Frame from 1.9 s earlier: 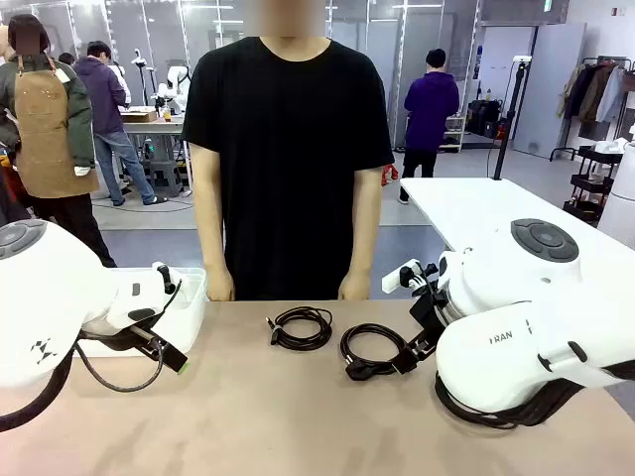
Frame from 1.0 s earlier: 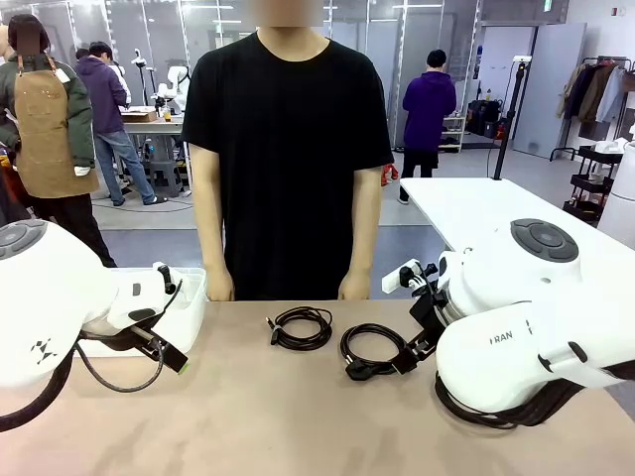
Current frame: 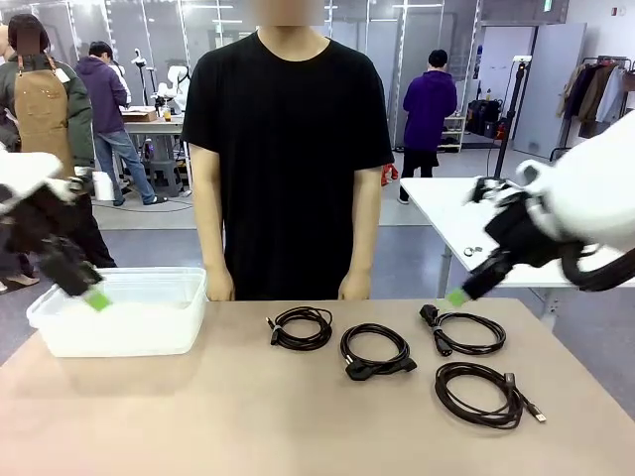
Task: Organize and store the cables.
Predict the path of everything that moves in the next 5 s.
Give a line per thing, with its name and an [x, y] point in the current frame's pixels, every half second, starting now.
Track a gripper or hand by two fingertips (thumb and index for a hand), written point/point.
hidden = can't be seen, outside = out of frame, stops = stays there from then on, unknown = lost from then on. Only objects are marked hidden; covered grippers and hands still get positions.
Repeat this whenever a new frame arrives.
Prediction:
black power cable with angled plugs: [377, 351] [377, 351] [377, 351] [377, 351] [377, 351] [373, 347] [375, 274] [362, 219] [372, 204] [407, 188] [445, 194]
hand on the left: [232, 300]/[225, 309] [232, 300]/[225, 309] [234, 300]/[227, 309] [239, 298]/[233, 306] [249, 292]/[244, 299] [262, 288]/[256, 296] [268, 296]/[262, 305] [327, 257]/[327, 269] [395, 209]/[398, 221] [443, 178]/[444, 187] [467, 245]/[473, 244]
hand on the right: [340, 298]/[348, 308] [340, 298]/[348, 308] [334, 298]/[343, 305] [352, 308]/[362, 320] [375, 337]/[383, 352] [378, 357]/[383, 367] [377, 280]/[381, 292] [364, 216]/[372, 227] [380, 192]/[391, 198] [418, 170]/[429, 172] [445, 178]/[442, 187]
robot's left gripper: [103, 307]/[98, 283] outside outside stops
robot's right gripper: [475, 279]/[454, 300] [633, 284]/[619, 303] outside outside outside outside outside outside outside outside [622, 283]/[592, 294]

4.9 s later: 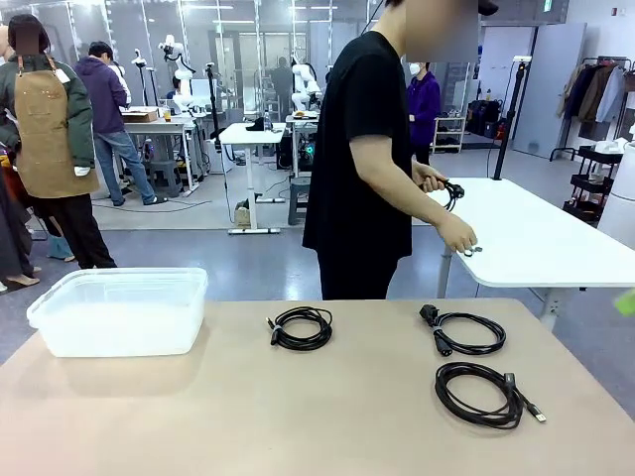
black power cable with angled plugs: [444, 193] [447, 196] [448, 193] [451, 186] [455, 178] [457, 176] [457, 177] [457, 178] [456, 179] [452, 180] hidden
black power cable with straight connector: [464, 332] [464, 332] [464, 332] [464, 332] [464, 332] [464, 332] [464, 332] [464, 332] [462, 331] [459, 326] [448, 314]
small grey cable tie: [468, 252] [466, 237] hidden hidden hidden hidden hidden hidden hidden hidden hidden
hand on the left: [466, 248]/[473, 247] [467, 234]/[472, 233] [453, 187]/[457, 191] [445, 169]/[449, 177] [445, 166]/[449, 173] [448, 164]/[452, 169] [452, 164]/[456, 169] [455, 165]/[460, 170] [454, 163]/[459, 168] [454, 160]/[461, 164] [454, 151]/[464, 154]
hand on the right: [443, 178]/[440, 187] [453, 178]/[447, 187] [448, 168]/[449, 176] [446, 160]/[449, 169] [449, 153]/[451, 162] [453, 150]/[456, 158] [456, 150]/[459, 157] [458, 151]/[462, 156] [460, 151]/[465, 156] [459, 151]/[465, 156] [448, 147]/[457, 153]
robot's right gripper: outside/[615, 304] [541, 277]/[502, 282] [495, 293]/[457, 298] [489, 296]/[452, 301] [487, 300]/[450, 305] [461, 311]/[427, 313] [452, 322]/[418, 321] [446, 335]/[420, 334] [434, 334]/[431, 334] [435, 328]/[428, 328] [428, 308]/[422, 309]

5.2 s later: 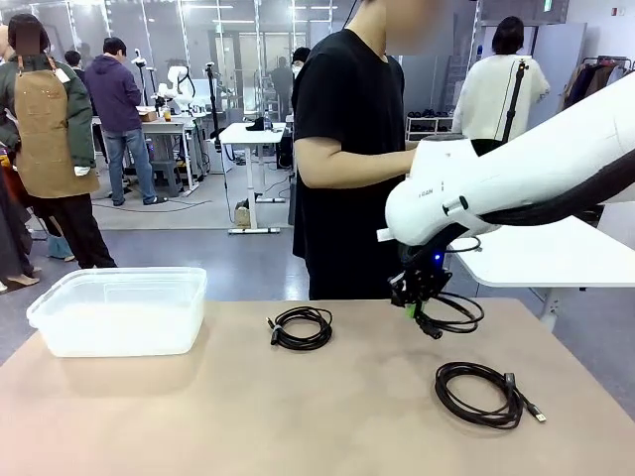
black power cable with angled plugs: hidden [443, 177] [440, 178] [435, 176] [437, 176] [438, 176] hidden [419, 193] [419, 194] [417, 196] [421, 214]
black power cable with straight connector: [440, 312] [387, 357] [358, 384] [324, 399] [313, 409] stops
hand on the left: [451, 148]/[461, 150] [455, 140]/[464, 145] [453, 139]/[462, 144] [453, 137]/[462, 142] [457, 136]/[467, 141] [459, 137]/[467, 143] [456, 155]/[466, 162] [454, 171]/[460, 182] [450, 175]/[457, 188] [448, 190]/[456, 198] [435, 210]/[436, 221]
hand on the right: [444, 145]/[453, 150] [447, 139]/[457, 143] [446, 138]/[456, 141] [448, 135]/[458, 136] [451, 132]/[462, 132] [455, 137]/[466, 137] [453, 154]/[463, 156] [456, 169]/[463, 178] [454, 174]/[460, 183] [449, 181]/[458, 188] [432, 203]/[440, 210]
robot's left gripper: outside outside outside outside outside outside outside outside outside outside [25, 288]/[32, 257]
robot's right gripper: [415, 314]/[409, 316] [367, 358]/[361, 361] [340, 387]/[334, 392] [306, 408]/[301, 414] [304, 399]/[285, 421] [318, 376]/[292, 402] [399, 332]/[379, 356] [503, 316]/[495, 336] [588, 326]/[590, 349] [593, 336]/[591, 357] [593, 332]/[592, 353]

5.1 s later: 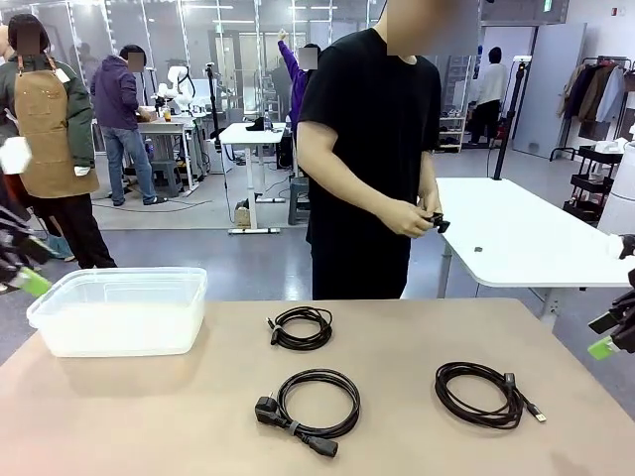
black power cable with angled plugs: [422, 218] [420, 234] [419, 245] [419, 261] [436, 294] [445, 320] [445, 329] stops
small grey cable tie: hidden [432, 233] [429, 243] [426, 257] [440, 296] [451, 331] [450, 345] stops
hand on the left: [432, 214]/[432, 226] [408, 226]/[404, 246] [401, 234]/[397, 248] [397, 250]/[394, 264] [347, 270]/[348, 282] outside outside outside [310, 280]/[304, 291] [341, 278]/[341, 289] [382, 268]/[380, 280]
hand on the right: [428, 208]/[436, 215] [420, 217]/[430, 227] [416, 230]/[425, 240] [414, 247]/[425, 255] [434, 277]/[447, 279] [440, 303]/[463, 300] [450, 288]/[469, 297] [436, 278]/[448, 288] [415, 272]/[419, 279] [409, 268]/[412, 274] [409, 263]/[413, 269]
robot's left gripper: [53, 292]/[59, 261] [167, 323]/[163, 292] [183, 330]/[178, 297] [184, 330]/[179, 297] [261, 344]/[234, 318] [291, 361]/[259, 334] [306, 373]/[271, 349] [308, 395]/[262, 381] [308, 400]/[259, 390] [309, 399]/[259, 390] [312, 400]/[259, 417]

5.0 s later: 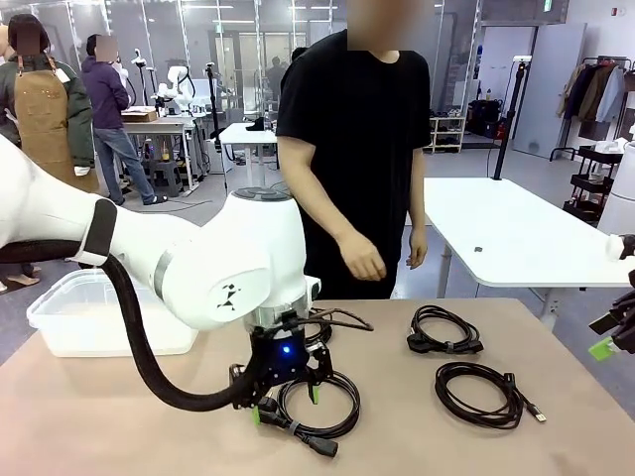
black power cable with straight connector: [312, 411] [312, 411] [312, 411] [312, 411] [312, 411] [315, 409] [306, 382] [298, 364] [296, 363] [274, 334] [209, 284]
coiled black USB cable: [484, 396] [484, 396] [485, 396] [547, 363] [477, 283] [408, 240] [405, 205] [404, 189] [402, 181] [397, 175] [393, 174]
hand on the left: [382, 268]/[380, 280] [470, 315]/[478, 321] [512, 383]/[533, 394] [531, 344]/[549, 343] [476, 259]/[474, 272] [424, 220]/[422, 231] [432, 188]/[429, 199] [437, 177]/[437, 186] [430, 173]/[433, 183] [418, 170]/[423, 178] [409, 170]/[414, 177]
hand on the right: [409, 263]/[413, 269] [400, 258]/[404, 263] outside outside [404, 248]/[410, 253] [422, 217]/[429, 226] [427, 187]/[436, 194] [428, 172]/[438, 177] [421, 166]/[431, 172] [413, 161]/[423, 167] [407, 160]/[417, 166]
robot's left gripper: [312, 400]/[259, 417] [304, 401]/[264, 434] [307, 405]/[270, 436] [304, 414]/[277, 439] [295, 425]/[284, 434] [294, 426]/[289, 430] [283, 386]/[274, 391] [269, 358]/[259, 362] [269, 359]/[259, 363] [246, 319]/[236, 322] [175, 268]/[164, 268]

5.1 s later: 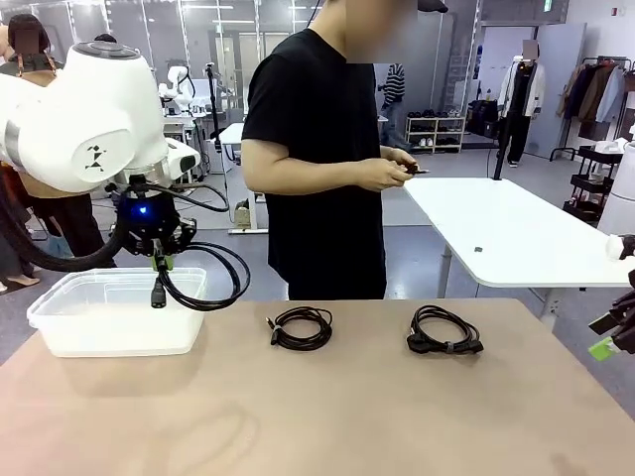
black power cable with straight connector: [196, 274] [195, 274] [156, 272] [132, 277] [129, 294] [126, 308] [123, 322] stops
coiled black USB cable: [392, 174] [393, 167] [394, 159] [396, 153] [399, 153] [401, 156] [402, 162] [403, 163] [405, 164] [425, 165] [427, 174]
hand on the left: [407, 170]/[412, 177] [405, 159]/[408, 169] [408, 149]/[412, 159] [410, 140]/[415, 150] [412, 131]/[415, 141] [417, 130]/[420, 139] [424, 134]/[430, 143] [444, 181]/[451, 185] [468, 238]/[475, 237] [472, 184]/[471, 196] [437, 153]/[447, 158]
hand on the right: [406, 160]/[416, 166] [411, 151]/[422, 158] [412, 143]/[423, 148] [413, 135]/[423, 139] [414, 126]/[422, 131] [414, 128]/[423, 132] [415, 135]/[424, 139] outside outside [434, 146]/[435, 157] [429, 152]/[439, 161]
robot's left gripper: [169, 265]/[158, 266] [168, 266]/[157, 267] [144, 267]/[134, 266] [104, 261]/[95, 261] [109, 282]/[100, 282] [121, 290]/[90, 289] [124, 285]/[84, 284] stops

